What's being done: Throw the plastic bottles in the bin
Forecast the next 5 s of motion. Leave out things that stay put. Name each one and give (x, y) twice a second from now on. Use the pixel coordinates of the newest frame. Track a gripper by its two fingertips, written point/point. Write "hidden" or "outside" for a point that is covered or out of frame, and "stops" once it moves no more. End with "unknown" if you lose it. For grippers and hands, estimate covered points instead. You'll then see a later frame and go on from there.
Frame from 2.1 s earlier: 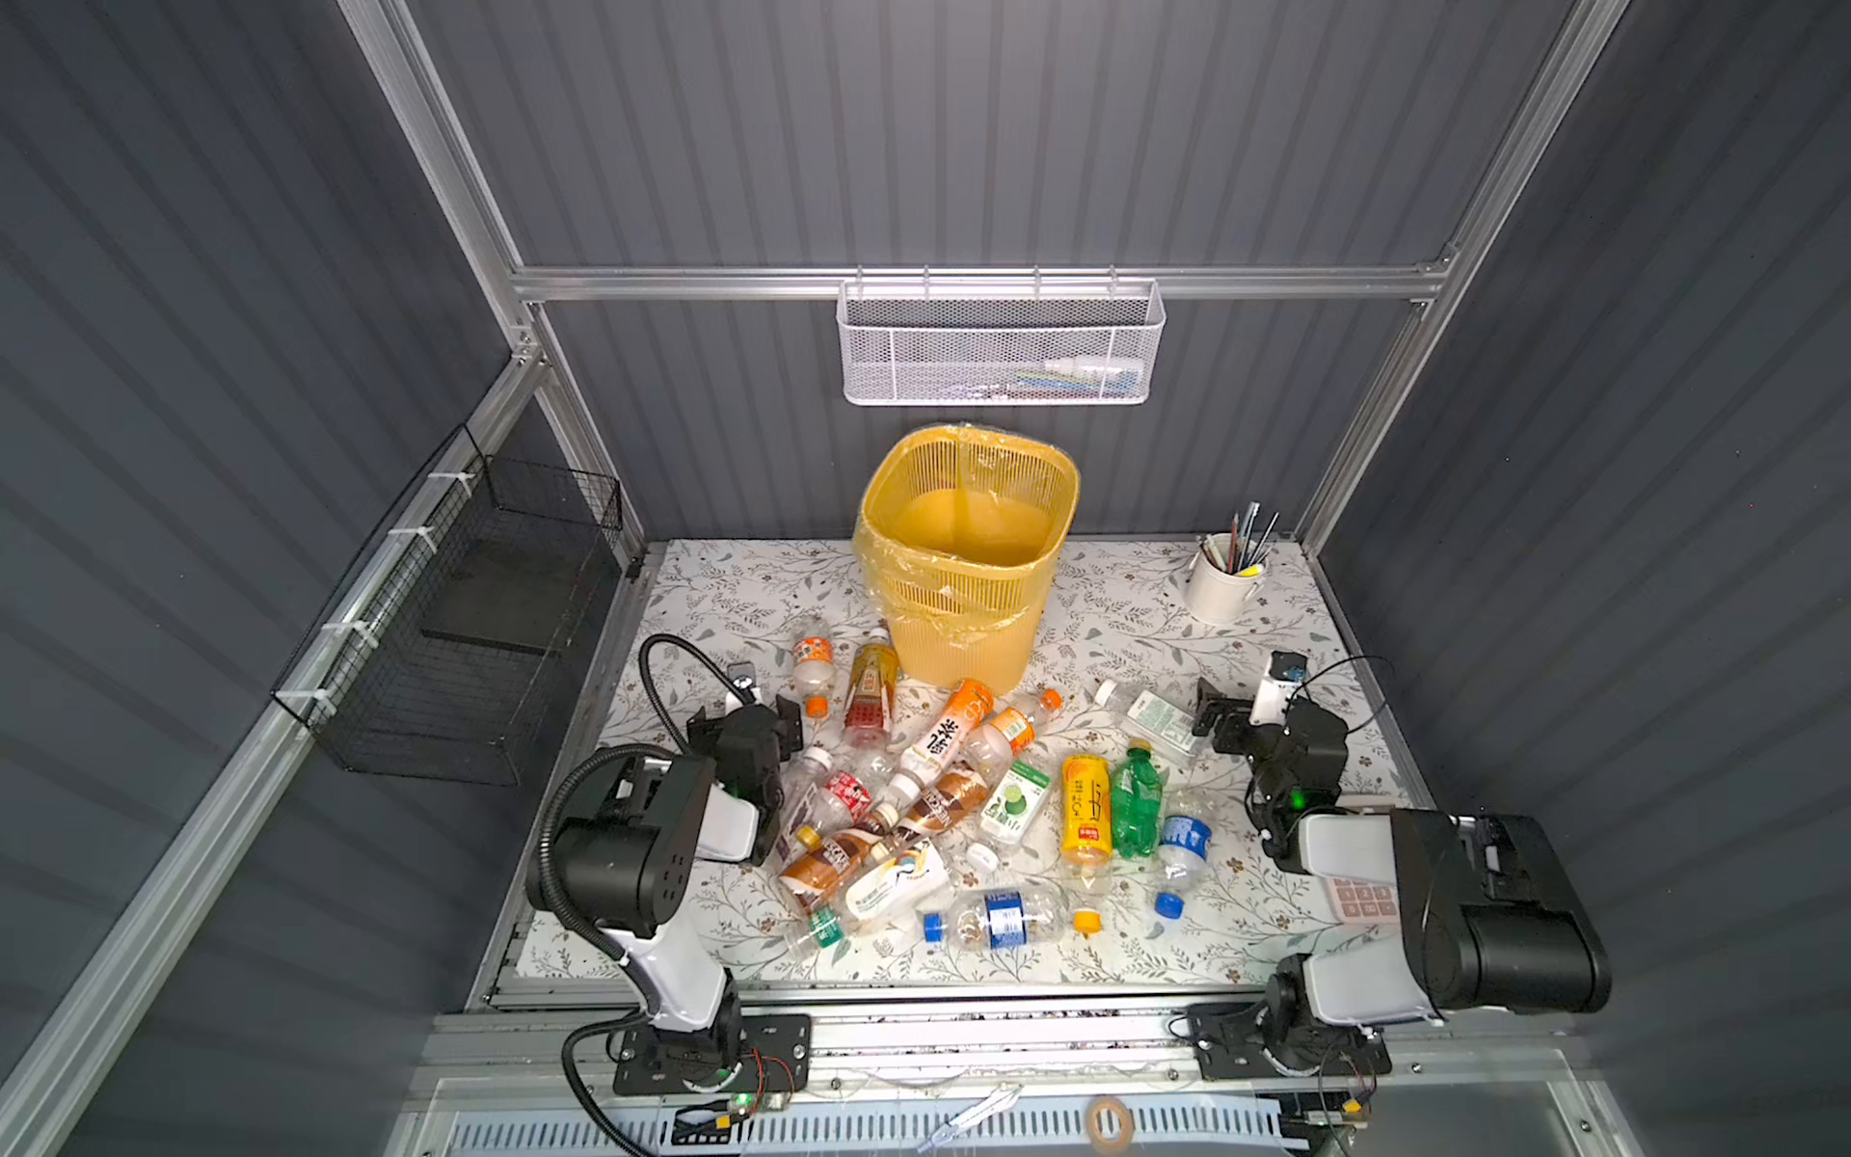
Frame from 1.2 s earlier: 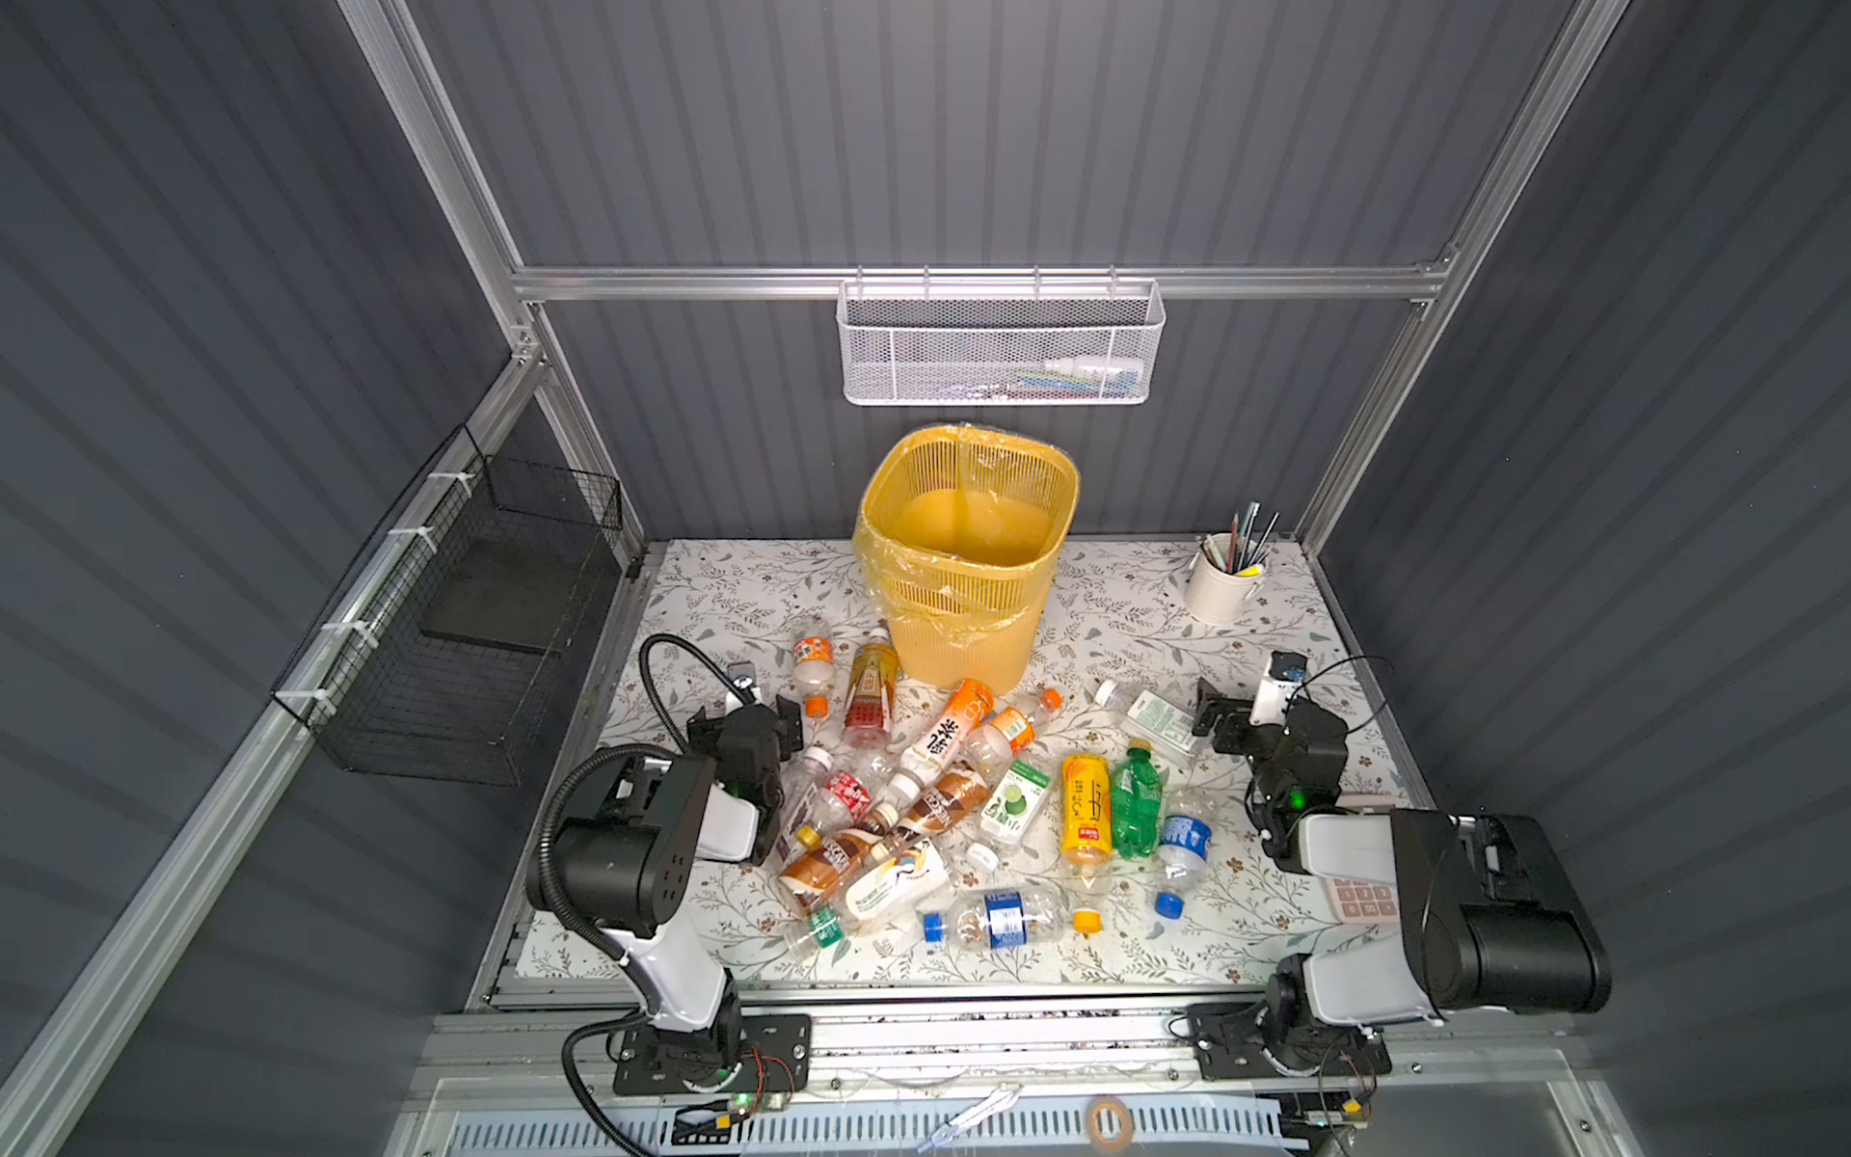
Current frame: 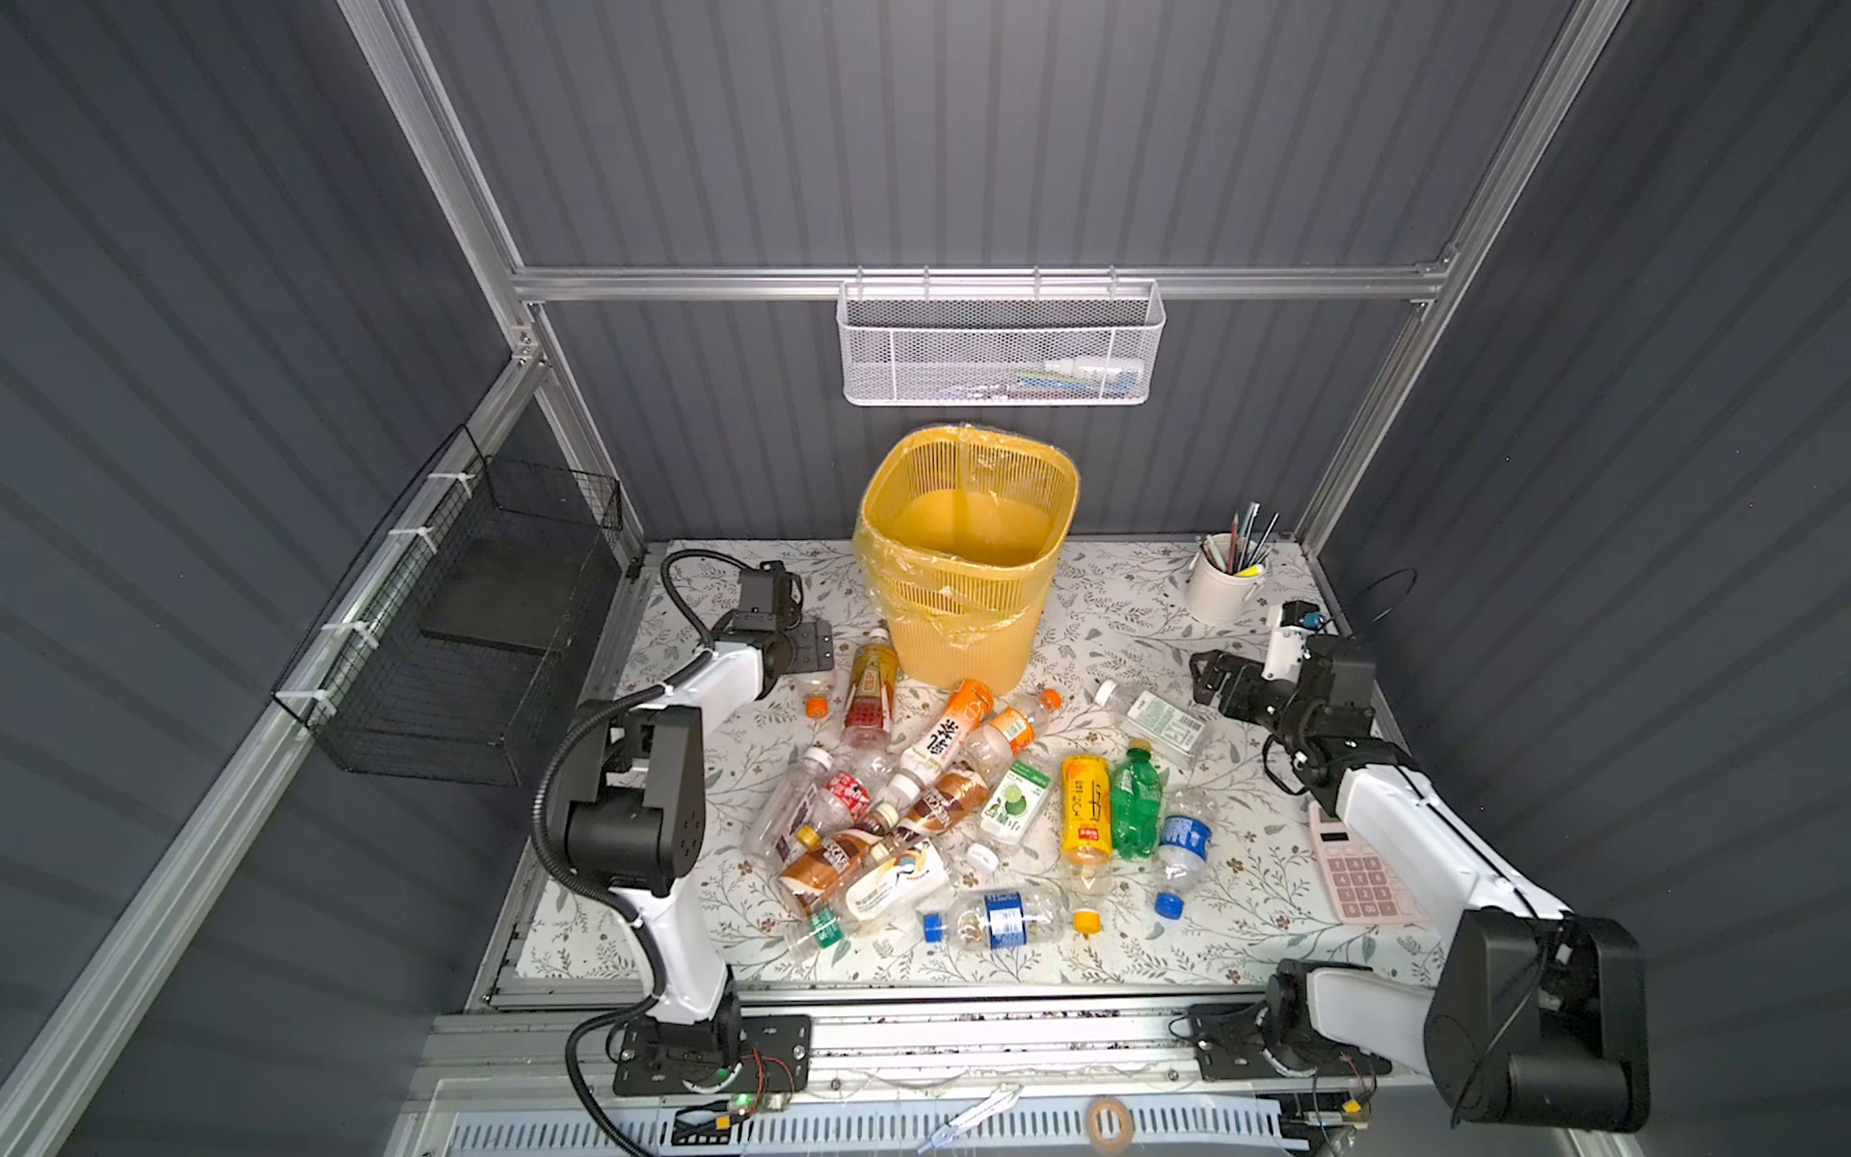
small clear bottle with orange cap: (813, 665) (807, 668) (792, 616) (848, 492) (937, 532) hidden hidden hidden hidden hidden hidden
clear bottle with pale green label: (1151, 717) (1151, 717) (1151, 717) (1151, 717) (1151, 717) (1151, 717) (1151, 717) (1152, 717) (1160, 708) (1169, 697) (1177, 684)
left gripper: (792, 628)/(827, 628) (792, 642)/(830, 642) (772, 587)/(807, 587) (825, 484)/(871, 478) (901, 483)/(938, 475) (847, 510)/(885, 501) (786, 578)/(824, 567) (778, 614)/(816, 602) (781, 619)/(819, 610) stops
right gripper: (1192, 697)/(1197, 654) (1192, 700)/(1194, 659) (1203, 691)/(1209, 651) (1215, 692)/(1221, 646) (1213, 694)/(1219, 648) (1196, 698)/(1199, 652) (1151, 713)/(1145, 667) (1146, 740)/(1143, 697) (1148, 731)/(1149, 688) (1146, 720)/(1154, 677) (1151, 715)/(1162, 668)

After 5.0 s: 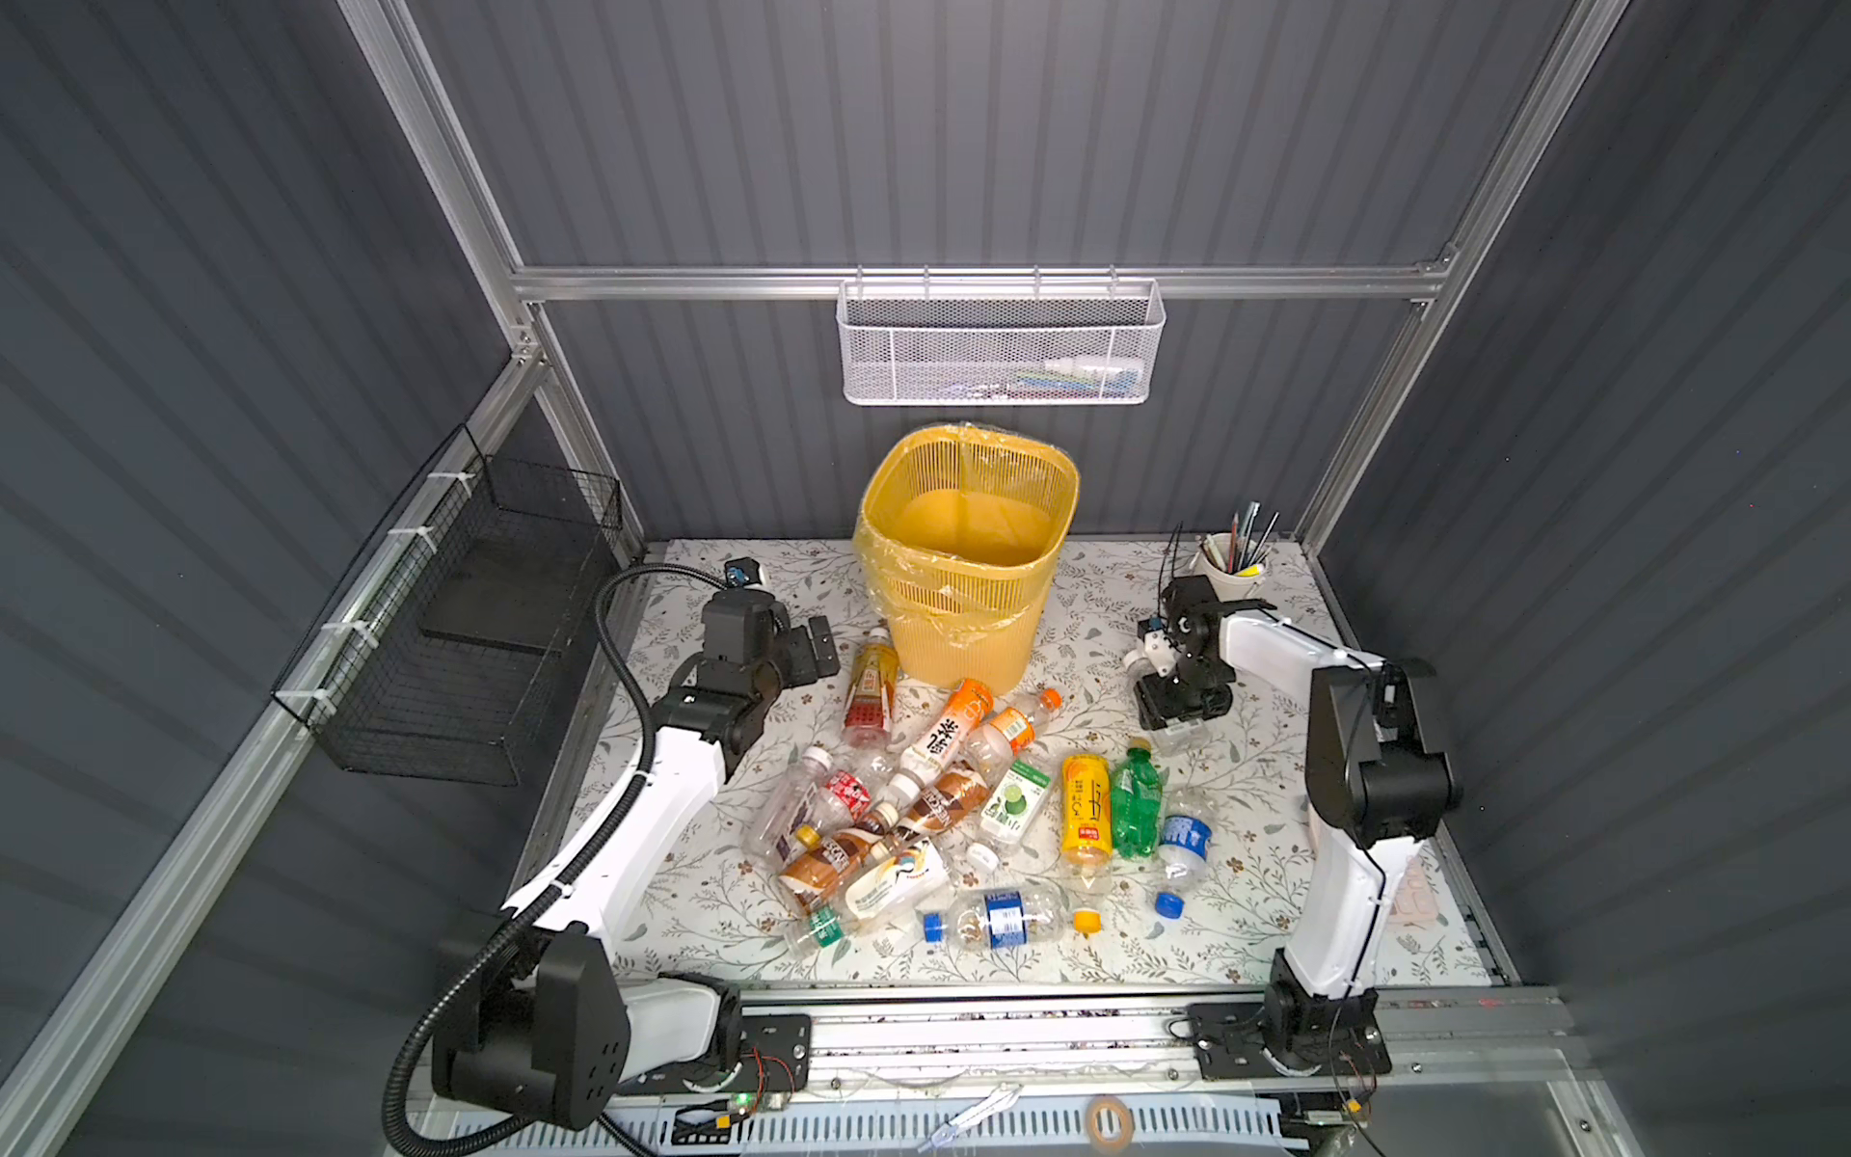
clear bottle with pale green label: (1174, 691) (1194, 566) (1110, 494) (960, 573) hidden hidden hidden hidden hidden hidden hidden
red and gold tea bottle: (871, 688) (871, 688) (871, 688) (870, 688) (868, 688) (866, 688) (851, 676) (844, 591) (896, 452) hidden hidden
left gripper: (787, 625)/(824, 616) (791, 633)/(828, 625) (806, 649)/(842, 640) (824, 660)/(858, 653) (832, 672)/(874, 667) (841, 683)/(889, 682) (829, 675)/(878, 676) (821, 602)/(864, 604) (871, 487)/(915, 490) (912, 519)/(953, 522) (875, 580)/(913, 574)
right gripper: (1148, 720)/(1160, 674) (1172, 618)/(1170, 570) (1124, 529)/(1104, 479) (1053, 547)/(1031, 501) (1107, 601)/(1095, 556) (1161, 655)/(1159, 611) (1193, 681)/(1196, 638) (1209, 683)/(1212, 638) (1221, 684)/(1226, 638) (1217, 700)/(1219, 657) (1211, 718)/(1211, 682)

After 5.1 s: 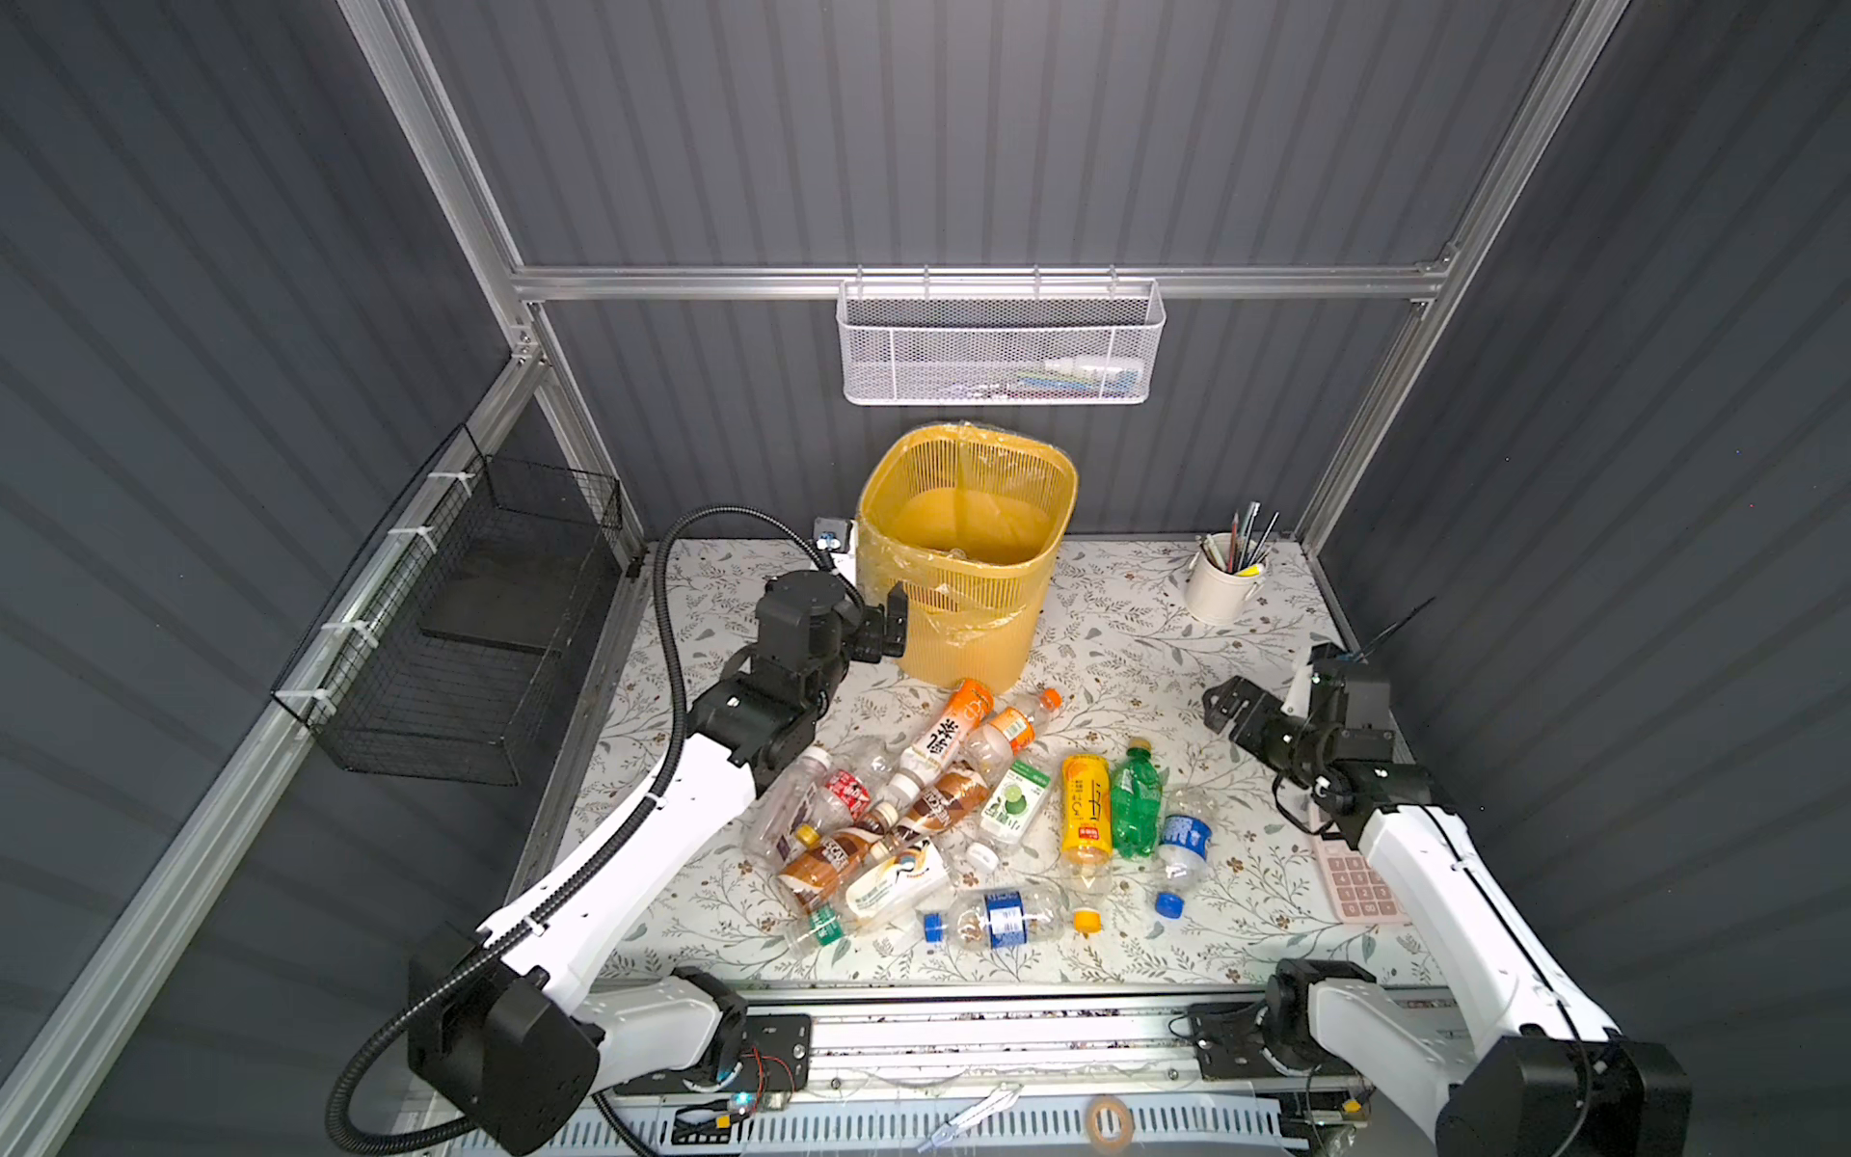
left gripper: (865, 596)/(902, 587) (832, 592)/(870, 583) (807, 584)/(844, 576) (805, 576)/(842, 571) (794, 609)/(831, 603) (783, 641)/(821, 636) (783, 703)/(819, 699) (782, 750)/(827, 754) (774, 776)/(826, 778) stops
right gripper: (1209, 723)/(1209, 688) (1170, 805)/(1193, 763) (1165, 827)/(1202, 789) (1166, 777)/(1199, 736) (1125, 641)/(1151, 596) (1084, 504)/(1103, 456) (1145, 644)/(1139, 598) (1185, 745)/(1188, 703) (1202, 754)/(1208, 716) stops

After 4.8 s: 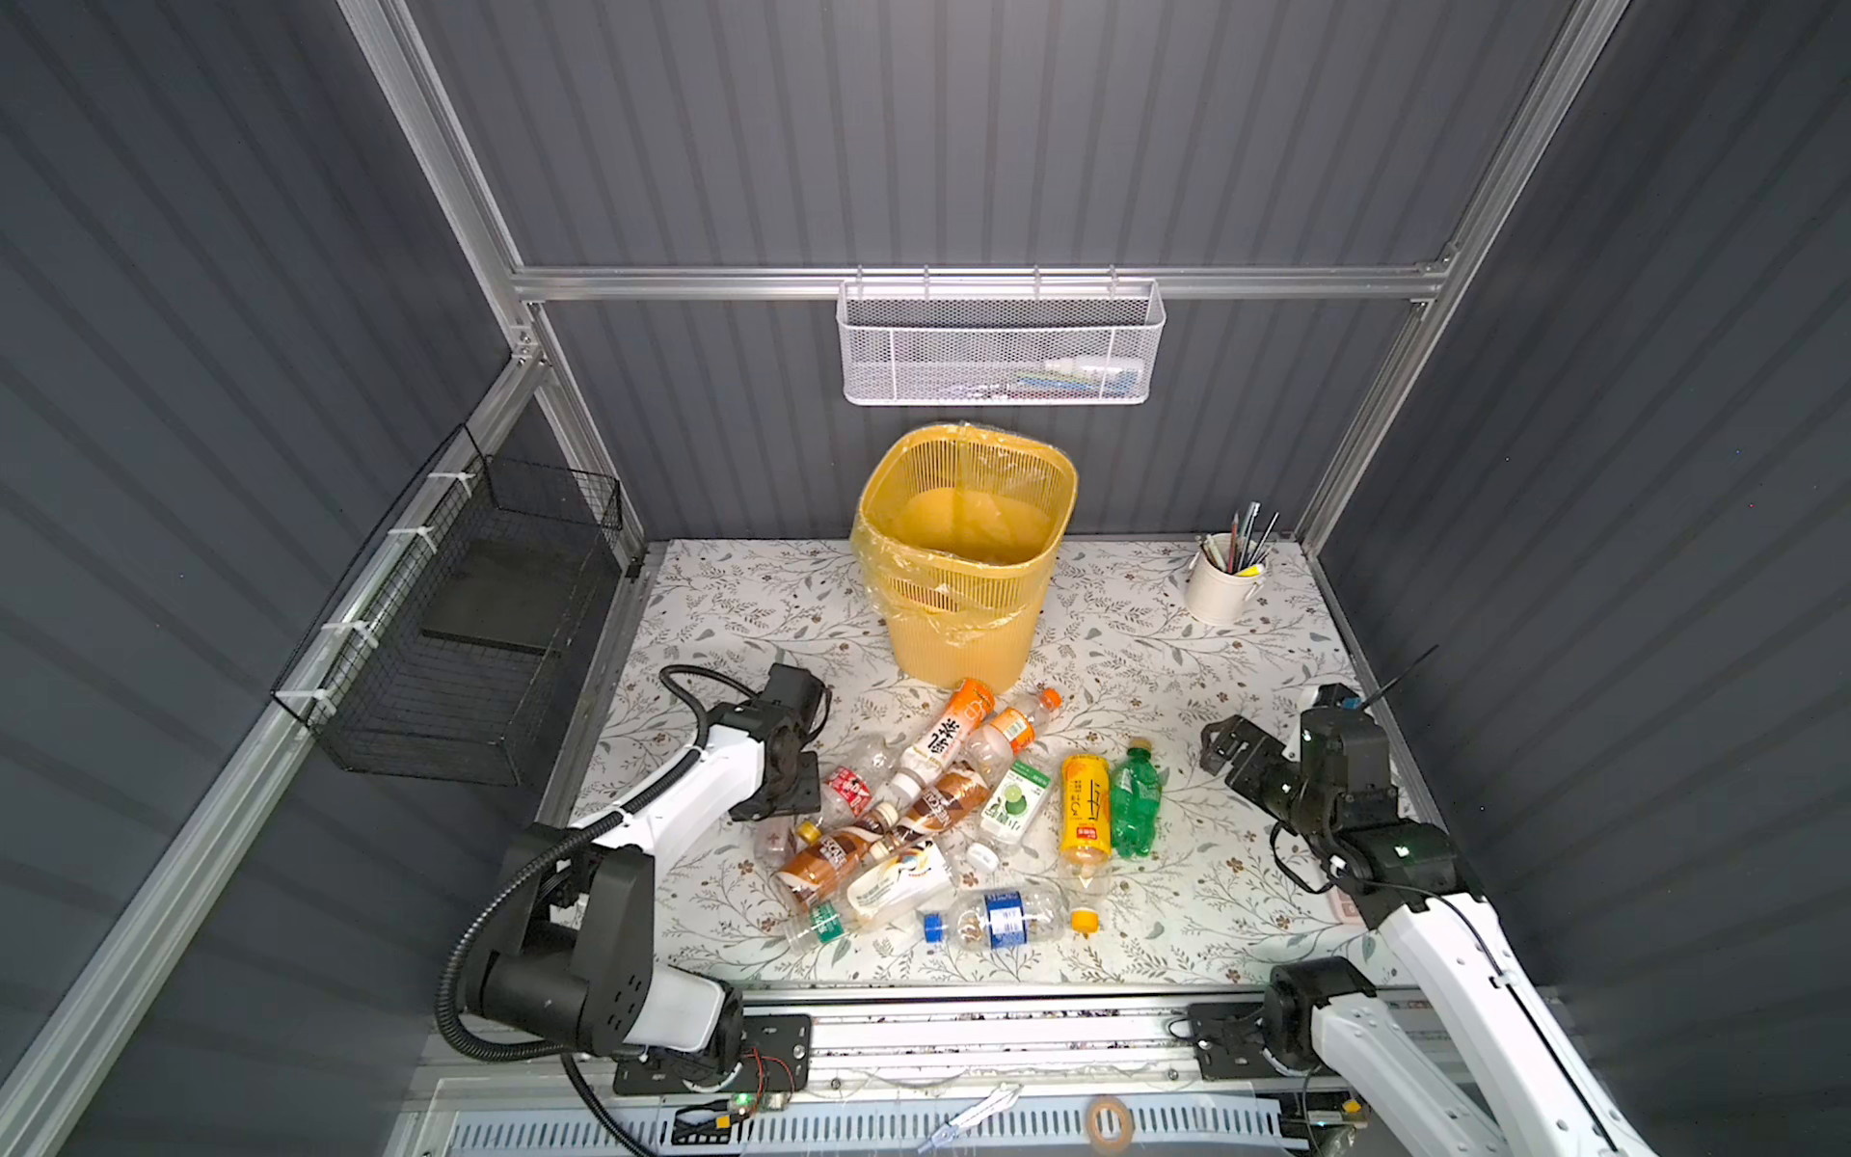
clear bottle with purple label: (781, 801) (775, 729) (750, 520) (957, 489) (992, 547) stops
yellow bottle: (1085, 836) (1085, 836) (1085, 836) (1085, 836) (1085, 836) (1085, 836) (1085, 836) (1081, 834) (1078, 832) (1084, 830) (1117, 760)
left gripper: (764, 784)/(816, 784) (755, 721)/(806, 717) (728, 532)/(776, 517) (920, 440)/(957, 434) (853, 457)/(894, 445) (821, 625)/(859, 616) (794, 698)/(829, 692) (800, 732)/(835, 728) (803, 747)/(838, 744) stops
right gripper: (1203, 761)/(1212, 723) (1208, 765)/(1214, 726) (1213, 768)/(1212, 726) (1203, 772)/(1197, 729) (1203, 775)/(1200, 735) (1180, 798)/(1168, 764) (1131, 812)/(1136, 772) (1082, 817)/(1111, 782) (1055, 817)/(1101, 793) (1053, 821)/(1107, 809) (1096, 766)/(1129, 744)

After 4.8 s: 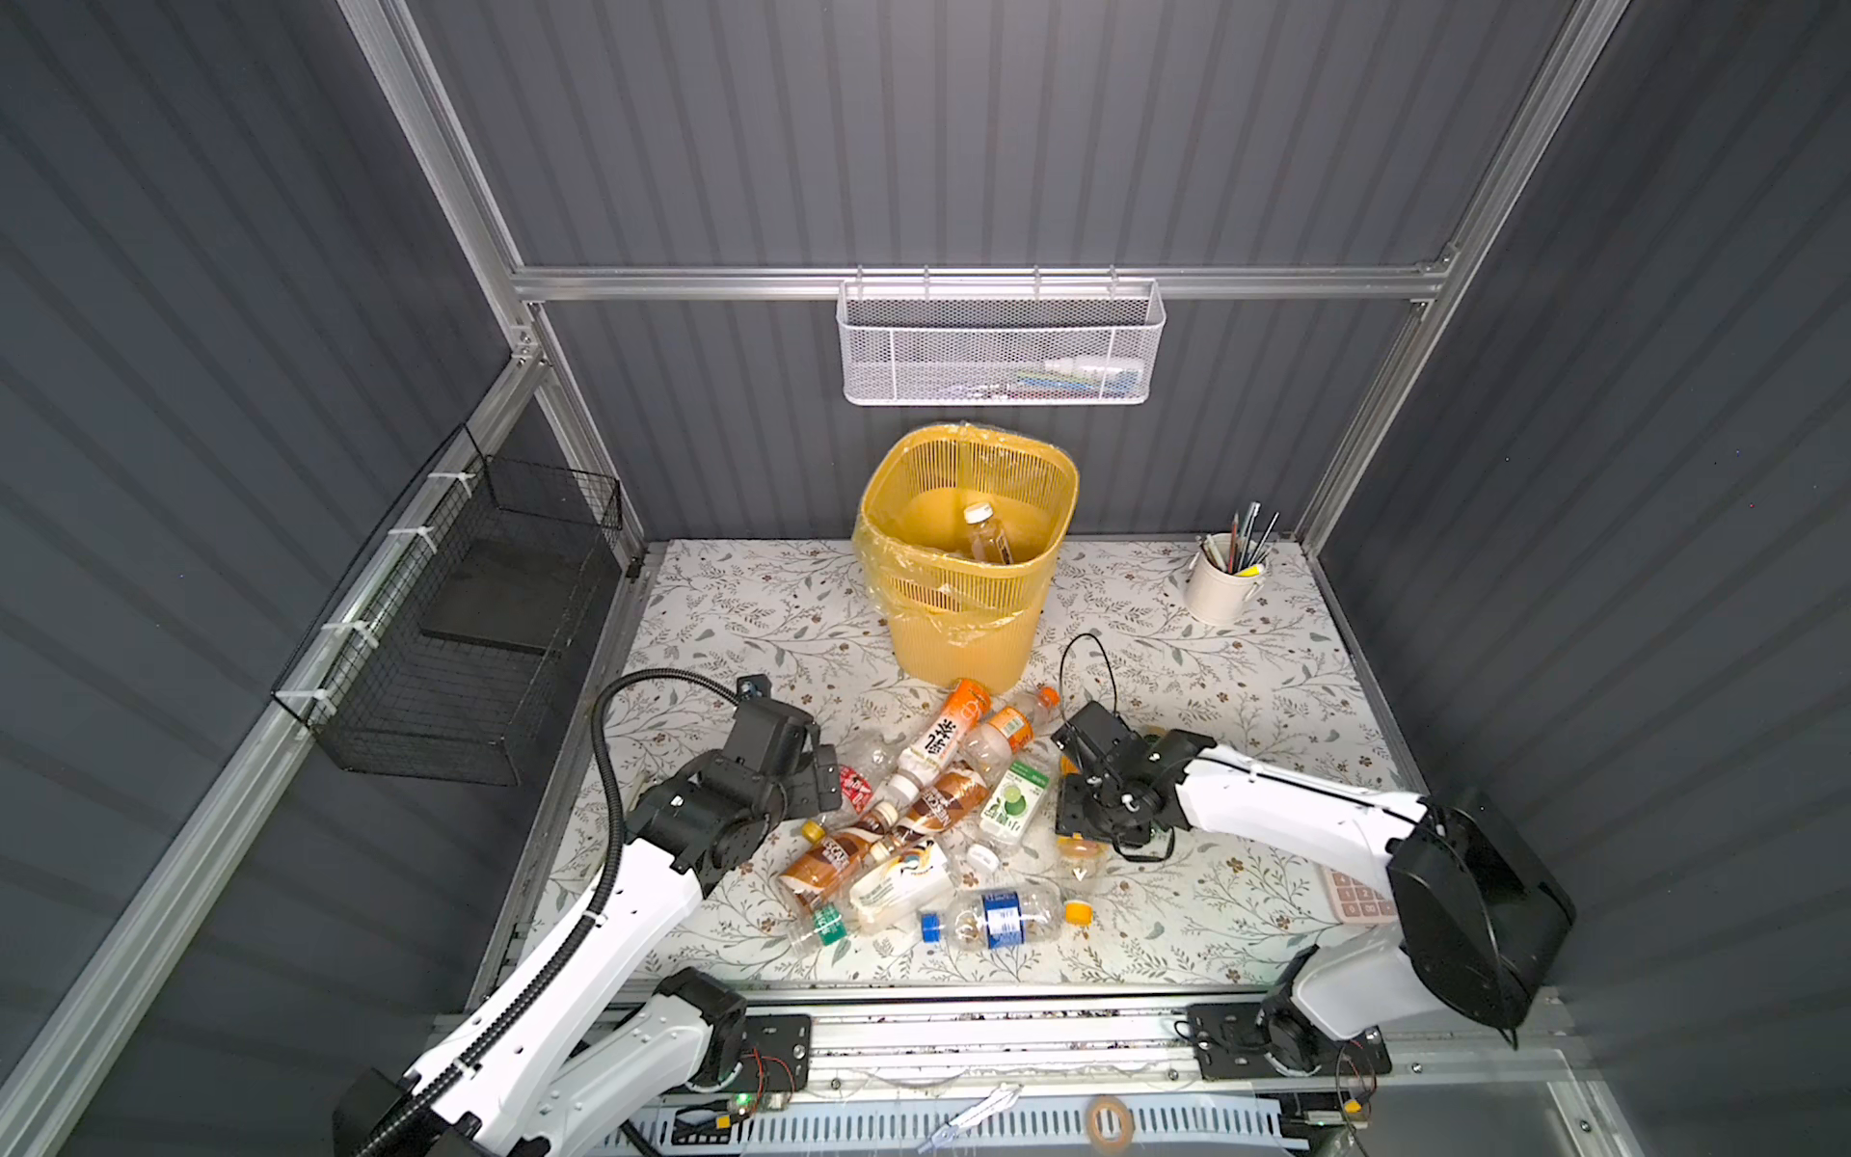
yellow bottle: (1082, 830) (1189, 620) (1087, 552) (945, 538) stops
green soda bottle: hidden (1145, 784) (1145, 784) (1145, 784) (1145, 784) (1145, 784) (1144, 784) (1171, 676) (1089, 506) hidden hidden
left gripper: (801, 749)/(836, 746) (801, 751)/(836, 749) (801, 752)/(834, 749) (801, 752)/(834, 750) (803, 752)/(837, 757) (811, 755)/(845, 776) (820, 760)/(851, 797) (815, 767)/(846, 802) (822, 769)/(852, 804) (824, 769)/(856, 801) (835, 767)/(875, 793)
right gripper: (1059, 819)/(1108, 807) (1170, 661)/(1172, 617) (1134, 558)/(1125, 507) (1070, 525)/(1066, 476) (1115, 688)/(1119, 641) (1129, 786)/(1152, 745) (1114, 782)/(1157, 755) (1153, 706)/(1162, 669) (1082, 546)/(1068, 503) (1070, 509)/(1059, 463) (1126, 650)/(1118, 609)

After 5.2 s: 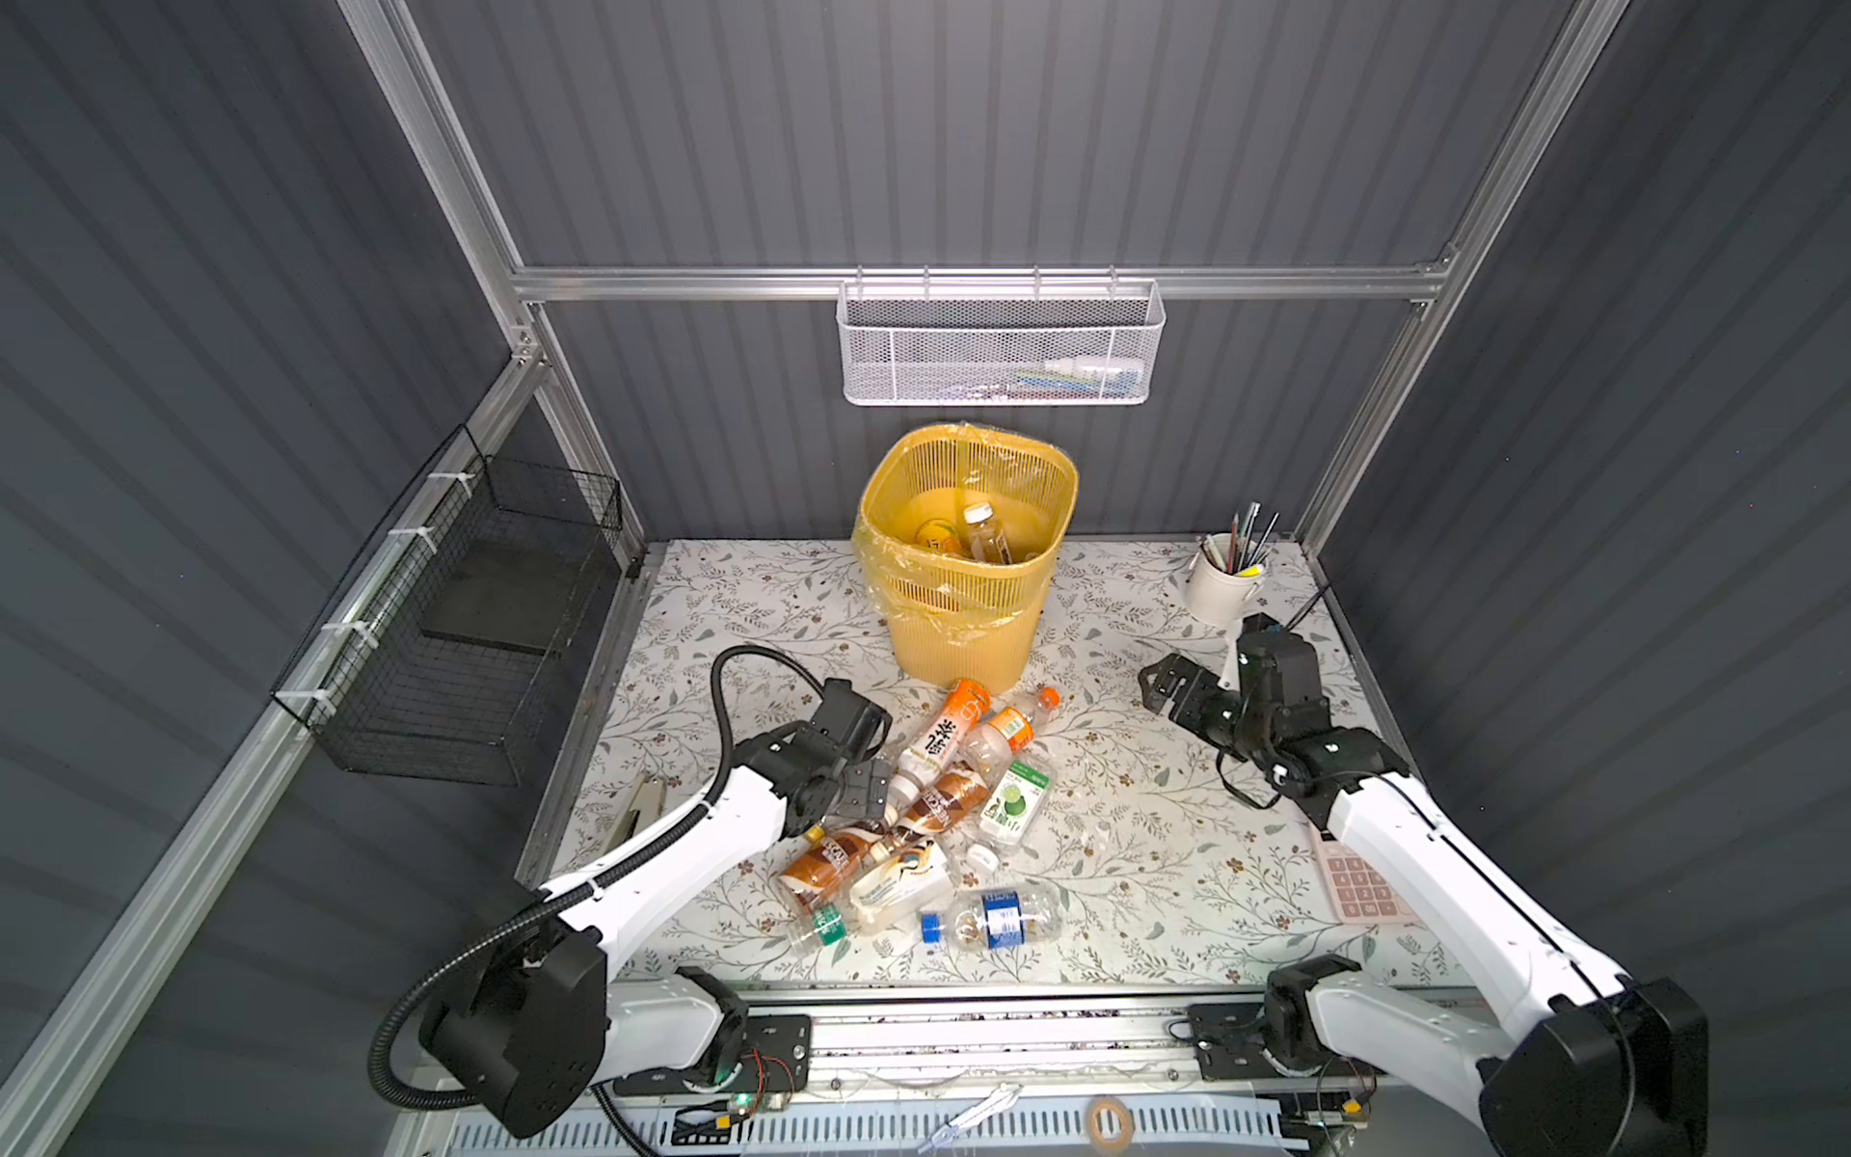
clear bottle with red label: (853, 784) (850, 781) (847, 778) (833, 767) hidden (839, 440) (977, 499) (998, 544) stops
left gripper: (839, 767)/(882, 790) (833, 761)/(882, 781) (827, 761)/(873, 781) (816, 749)/(859, 767) (789, 643)/(828, 651) (816, 495)/(858, 500) (921, 463)/(965, 461) (833, 546)/(871, 539) (858, 695)/(884, 712) (1027, 798)/(996, 919) (1080, 853)/(1025, 972)
right gripper: (1148, 706)/(1142, 668) (1154, 703)/(1151, 668) (1157, 703)/(1154, 668) (1157, 700)/(1157, 665) (1171, 707)/(1166, 670) (1193, 716)/(1187, 676) (1189, 722)/(1182, 684) (1173, 730)/(1161, 693) (1145, 742)/(1131, 710) (1157, 750)/(1145, 719) (1160, 752)/(1148, 720)

